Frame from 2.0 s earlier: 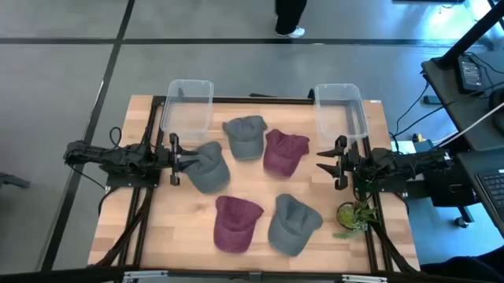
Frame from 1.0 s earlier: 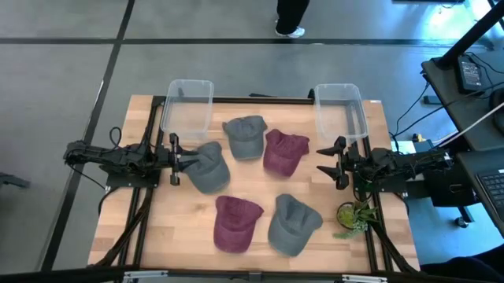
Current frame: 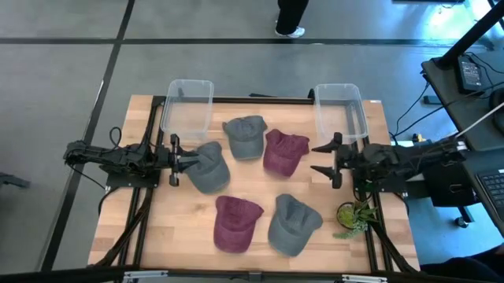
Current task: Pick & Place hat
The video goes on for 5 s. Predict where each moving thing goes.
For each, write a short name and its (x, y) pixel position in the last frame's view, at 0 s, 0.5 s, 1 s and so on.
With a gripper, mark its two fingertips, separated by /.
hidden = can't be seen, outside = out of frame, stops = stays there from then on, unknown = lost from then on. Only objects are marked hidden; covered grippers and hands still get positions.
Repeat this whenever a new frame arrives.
gray baseball cap: (294, 225) (294, 225) (294, 225) (296, 219) (297, 216) (297, 216) (297, 216) (298, 216) (296, 212) (301, 190) (309, 157)
robot's right gripper: (309, 168)/(310, 152) (299, 199)/(301, 183) (297, 217)/(303, 203) (298, 212)/(302, 200) (302, 202)/(306, 192) (302, 204)/(306, 194) (304, 203)/(305, 200) (303, 197)/(303, 196) (303, 190)/(303, 189) (303, 182)/(304, 181) (302, 169)/(303, 168)

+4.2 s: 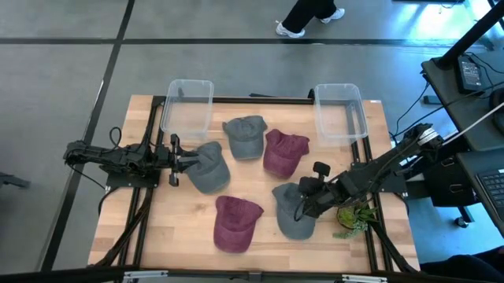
gray baseball cap: (295, 210) (304, 177) (313, 144) (325, 114) (345, 101) (338, 105) (337, 108) stops
robot's right gripper: (303, 187)/(303, 186) (303, 180)/(303, 178) (309, 153)/(309, 151) (347, 100)/(348, 99) (362, 93)/(363, 92) (344, 95)/(345, 94) (345, 98)/(346, 97) (340, 103)/(346, 97) (338, 103)/(345, 98) (321, 111)/(326, 105) (299, 142)/(303, 134)

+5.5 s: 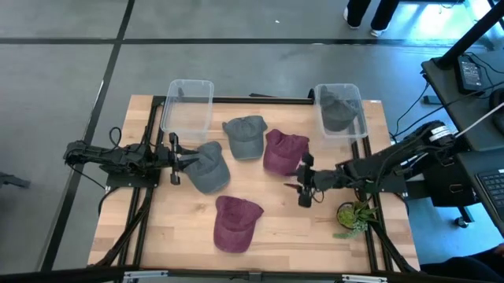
maroon baseball cap: (236, 223) (236, 223) (236, 223) (236, 223) (236, 223) (236, 223) (236, 223) (236, 223) (237, 223) (239, 218) (242, 197)
robot's left gripper: (199, 153)/(199, 159) (198, 153)/(198, 164) (199, 156)/(198, 166) (215, 165)/(214, 174) (232, 173)/(230, 182) (233, 173)/(230, 185) (242, 181)/(239, 194) (245, 192)/(243, 204) (245, 197)/(243, 207) (243, 203)/(243, 204) (245, 203)/(245, 203)

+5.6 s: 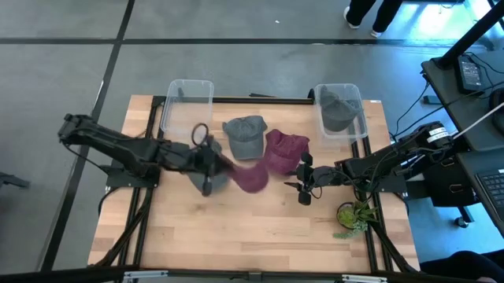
maroon baseball cap: (247, 174) (215, 124) (195, 96) (192, 95) (192, 99) stops
robot's left gripper: (235, 165)/(235, 166) (208, 102)/(209, 102) (187, 73)/(187, 73) (192, 77)/(192, 78) (193, 88)/(193, 89) (189, 90)/(190, 91) (188, 90)/(189, 91) (184, 86)/(189, 93) (177, 77)/(185, 84) (168, 76)/(179, 80) (211, 92)/(216, 101)
robot's right gripper: (284, 183)/(285, 175) (284, 183)/(285, 175) (284, 182)/(285, 175) (284, 182)/(285, 174) (284, 182)/(285, 174) (284, 182)/(285, 174) (284, 182)/(285, 174) (285, 183)/(285, 175) (285, 184)/(285, 176) (284, 184)/(285, 176) (279, 170)/(281, 163)

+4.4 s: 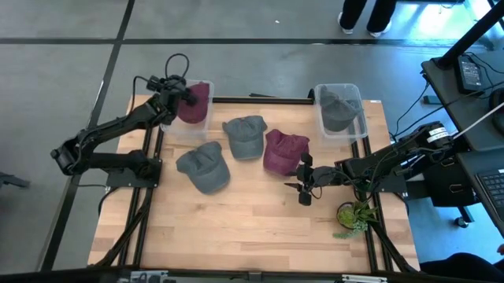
maroon baseball cap: (285, 153) (285, 153) (285, 153) (285, 153) (285, 153) (285, 153) (285, 153) (283, 144) (280, 133) (274, 136) (267, 147)
robot's left gripper: (171, 77)/(181, 81) (202, 84)/(209, 91) (230, 121)/(231, 131) (236, 148)/(235, 160) (239, 143)/(239, 155) stops
robot's right gripper: (285, 184)/(285, 176) (282, 175)/(284, 168) (278, 156)/(280, 149) (283, 137)/(289, 129) (286, 133)/(293, 124) (287, 141)/(293, 134) (288, 141)/(288, 141) (281, 138)/(281, 138) (285, 133)/(285, 133) (308, 105)/(308, 105) (302, 109)/(303, 109)

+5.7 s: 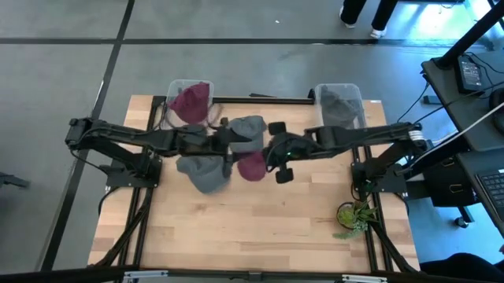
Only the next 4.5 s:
maroon baseball cap: (256, 162) (256, 162) (256, 162) (253, 160) (246, 155) (224, 137) (202, 110) (195, 100) (196, 101) (198, 105)
robot's left gripper: (251, 141)/(253, 153) (258, 149)/(259, 160) (257, 153)/(258, 156) (257, 155)/(257, 155) (248, 145)/(248, 146) (221, 125)/(221, 125) (190, 94)/(190, 95) (190, 88)/(190, 88) (195, 91)/(195, 91) (198, 100)/(198, 100)
robot's right gripper: (264, 153)/(264, 153) (261, 154)/(261, 154) (261, 154)/(261, 154) (263, 158)/(262, 151) (284, 163)/(285, 148) (291, 176)/(290, 162) (291, 167)/(293, 153) (290, 165)/(293, 152) stops

